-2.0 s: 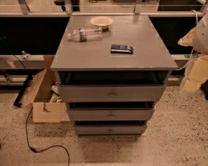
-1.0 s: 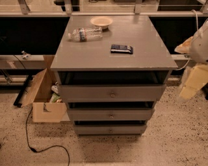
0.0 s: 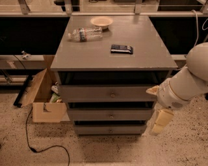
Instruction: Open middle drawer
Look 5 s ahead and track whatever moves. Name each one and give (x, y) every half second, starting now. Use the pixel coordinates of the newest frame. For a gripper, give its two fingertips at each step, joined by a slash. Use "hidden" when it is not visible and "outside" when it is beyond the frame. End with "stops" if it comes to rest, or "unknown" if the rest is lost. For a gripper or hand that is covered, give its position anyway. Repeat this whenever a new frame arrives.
robot gripper: (146, 91)/(153, 134) (140, 97)/(148, 137) (134, 103)/(142, 140) (130, 107)/(138, 142) (130, 108)/(137, 142) (130, 110)/(136, 141) (133, 109)/(138, 140) (133, 107)/(137, 137) (134, 105)/(137, 134) (133, 104)/(135, 131) (133, 104)/(133, 128)

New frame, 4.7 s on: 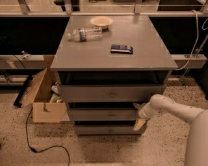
gray drawer with knob: (111, 112) (111, 112) (111, 114) (111, 117) (111, 119) (111, 119) (111, 118) (111, 117) (111, 117) (111, 117) (111, 119)
robot gripper: (133, 103)/(135, 130) (132, 104)/(133, 128) (132, 108)/(132, 127) (131, 114)/(132, 127) (131, 119)/(132, 127) (131, 119)/(132, 127) (130, 116)/(130, 127) (128, 111)/(131, 131) (128, 110)/(134, 139) (130, 113)/(135, 140) (131, 119)/(135, 140)

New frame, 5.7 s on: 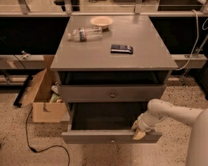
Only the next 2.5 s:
robot gripper: (132, 129)/(134, 138) (132, 130)/(134, 140) (133, 132)/(134, 141) (133, 132)/(134, 141) (132, 132)/(133, 142) (132, 133)/(134, 145)

